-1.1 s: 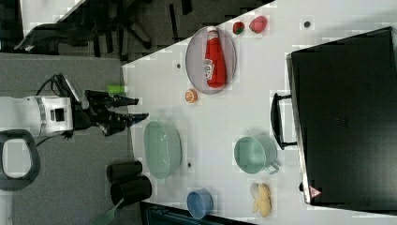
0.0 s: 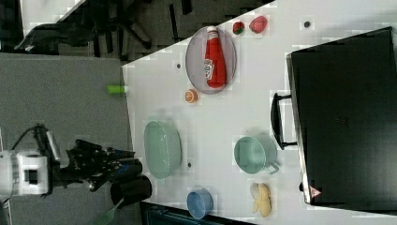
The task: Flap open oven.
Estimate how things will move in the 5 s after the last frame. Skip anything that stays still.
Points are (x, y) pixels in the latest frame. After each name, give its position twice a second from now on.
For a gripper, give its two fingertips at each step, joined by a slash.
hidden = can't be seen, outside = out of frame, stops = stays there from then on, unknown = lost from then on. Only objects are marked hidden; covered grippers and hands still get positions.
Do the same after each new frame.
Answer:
blue oven door with black handle: (294, 123) (294, 123) (294, 123) (294, 123) (294, 123) (294, 123) (293, 123) (290, 122) (287, 121) (283, 120) (279, 119)
black robot gripper: (135, 154)/(128, 167) (157, 154)/(161, 160) (200, 141)/(205, 146) (243, 129)/(249, 132) (261, 124)/(267, 125) (273, 121)/(278, 120) (281, 118)/(286, 117) (278, 119)/(282, 118) (274, 120)/(277, 120) (269, 122)/(272, 122) (263, 125)/(266, 125)

